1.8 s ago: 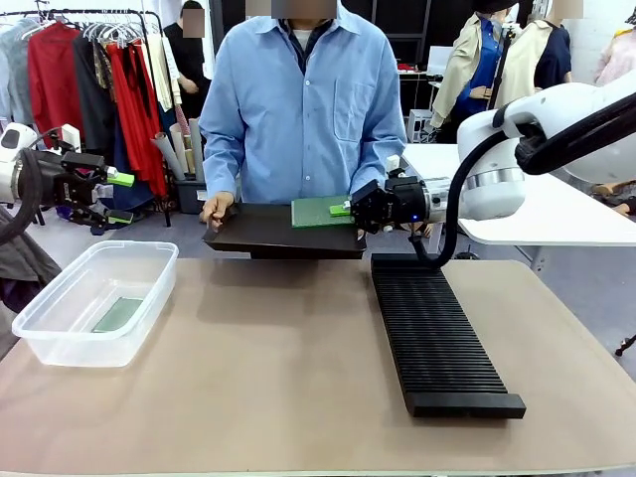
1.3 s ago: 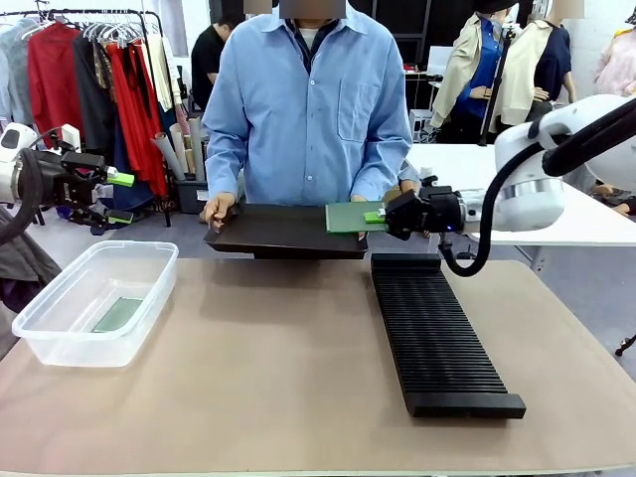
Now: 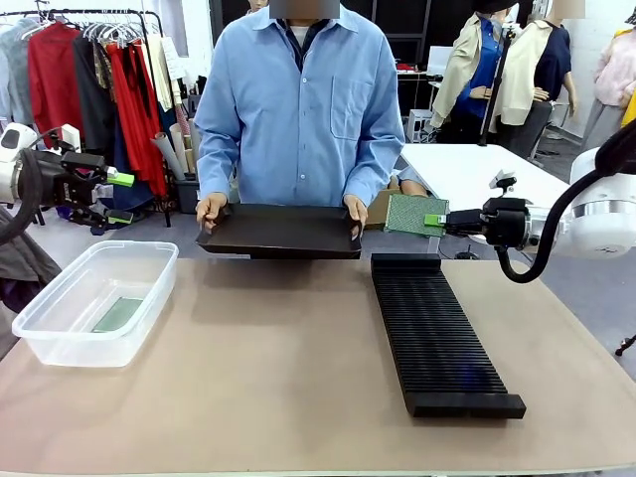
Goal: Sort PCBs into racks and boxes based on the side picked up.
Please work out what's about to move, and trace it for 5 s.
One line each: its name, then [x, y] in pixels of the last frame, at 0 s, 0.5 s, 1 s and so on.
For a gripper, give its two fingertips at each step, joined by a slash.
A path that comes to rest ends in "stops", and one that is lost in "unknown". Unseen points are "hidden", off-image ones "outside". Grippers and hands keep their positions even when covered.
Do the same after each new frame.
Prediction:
green circuit board: [416, 216] [416, 216] [416, 234] [417, 248] [417, 263] [417, 275] [417, 282] stops
robot's right gripper: [426, 219]/[426, 219] [426, 219]/[426, 219] [427, 238]/[427, 238] [426, 264]/[427, 264] [429, 274]/[430, 274] [428, 277]/[428, 277] [427, 285]/[427, 285] stops

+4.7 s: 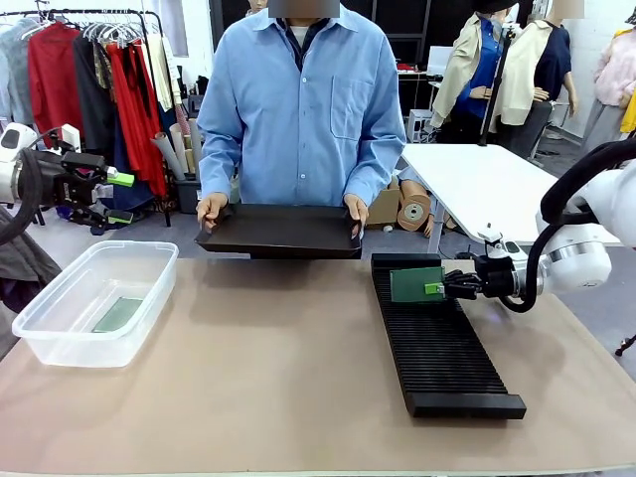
robot's right gripper: [427, 287]/[427, 287] [428, 287]/[428, 288] [428, 288]/[429, 288] [429, 289]/[429, 289] [429, 289]/[429, 290] [429, 296]/[430, 297] [431, 296]/[438, 304] [436, 291]/[449, 305] stops

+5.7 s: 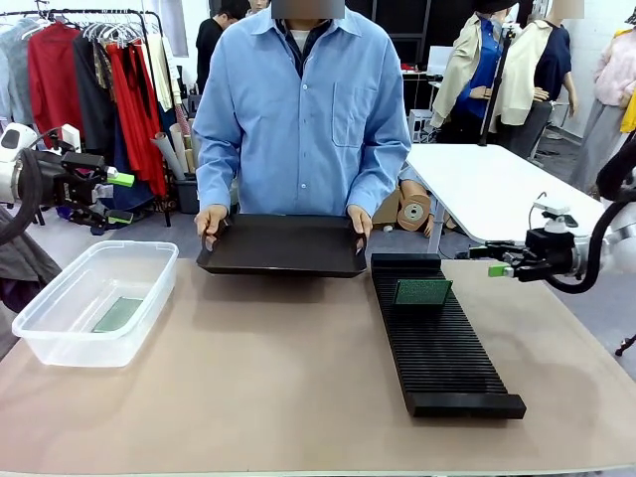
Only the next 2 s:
robot's right gripper: [472, 253]/[491, 268] [482, 261]/[507, 262] [492, 253]/[521, 229] [486, 228]/[510, 197] [487, 230]/[512, 199]

